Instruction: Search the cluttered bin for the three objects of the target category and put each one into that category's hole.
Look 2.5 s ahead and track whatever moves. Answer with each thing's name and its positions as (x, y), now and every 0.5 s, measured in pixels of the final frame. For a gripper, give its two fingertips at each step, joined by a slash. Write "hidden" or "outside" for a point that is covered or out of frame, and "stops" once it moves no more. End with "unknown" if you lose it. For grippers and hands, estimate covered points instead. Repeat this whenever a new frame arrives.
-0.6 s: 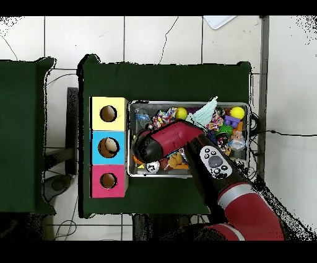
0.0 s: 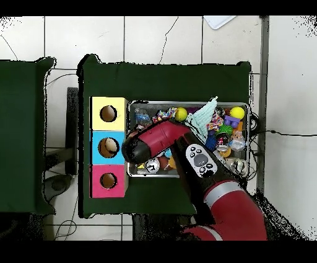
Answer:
gripper: (136, 136)/(140, 128) (133, 133)/(138, 125) (136, 125)/(141, 116) (144, 118)/(149, 110) (152, 120)/(157, 113) (150, 125)/(155, 118)

